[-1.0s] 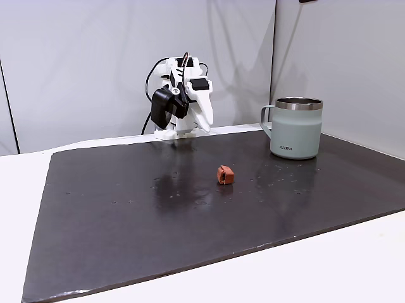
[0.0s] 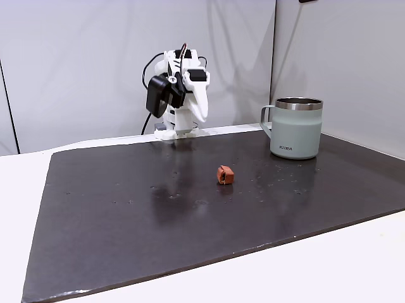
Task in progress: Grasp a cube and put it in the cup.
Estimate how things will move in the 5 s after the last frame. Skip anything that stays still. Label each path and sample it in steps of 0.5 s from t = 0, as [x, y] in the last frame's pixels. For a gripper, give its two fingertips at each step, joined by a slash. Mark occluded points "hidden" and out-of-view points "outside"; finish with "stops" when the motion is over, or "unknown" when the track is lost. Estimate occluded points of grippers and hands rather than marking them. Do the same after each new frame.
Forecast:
small red-brown cube: [225, 175] [225, 175] [225, 175] [225, 175] [225, 175] [225, 175] [225, 175] [225, 175] [225, 175] [225, 174] [227, 130]
white robot gripper: [205, 121]/[202, 121] [211, 102]/[208, 102] [220, 108]/[216, 108] [229, 126]/[225, 125] [227, 137]/[224, 134] [226, 151]/[223, 147] [225, 168]/[222, 163] [224, 183]/[222, 175] [224, 187]/[223, 178] [224, 184]/[223, 178] [226, 137]/[224, 134]

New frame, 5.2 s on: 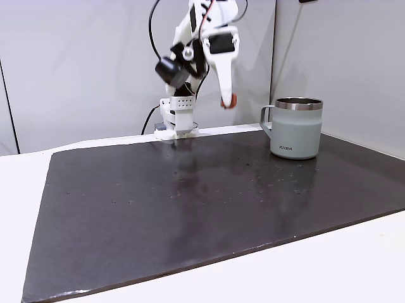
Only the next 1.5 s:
small red-brown cube: [228, 100] [242, 78] [295, 75] [302, 84]
white robot gripper: [227, 106]/[225, 105] [244, 82]/[237, 82] [304, 78]/[287, 79] [311, 87]/[295, 87]

